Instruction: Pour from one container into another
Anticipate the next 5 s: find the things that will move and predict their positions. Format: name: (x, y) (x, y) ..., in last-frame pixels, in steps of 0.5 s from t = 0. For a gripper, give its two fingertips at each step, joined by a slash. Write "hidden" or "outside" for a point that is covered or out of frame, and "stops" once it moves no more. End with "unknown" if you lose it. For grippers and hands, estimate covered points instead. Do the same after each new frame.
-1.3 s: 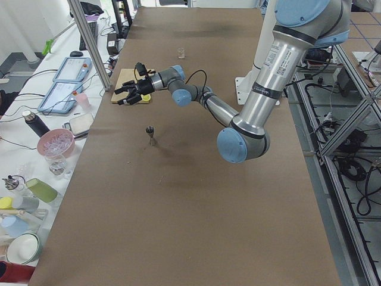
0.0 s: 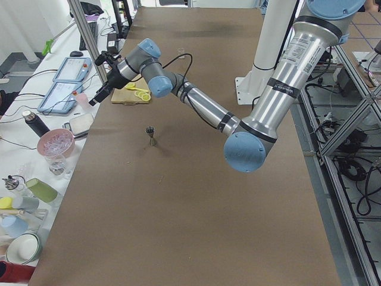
robot's left gripper: (92, 105)/(98, 95) (106, 126)/(115, 114) (124, 148)/(130, 132) (131, 172)/(136, 153) (150, 199)/(154, 178) (153, 206)/(156, 185) (153, 208)/(155, 186) (156, 211)/(157, 189) (158, 212)/(158, 190) stops

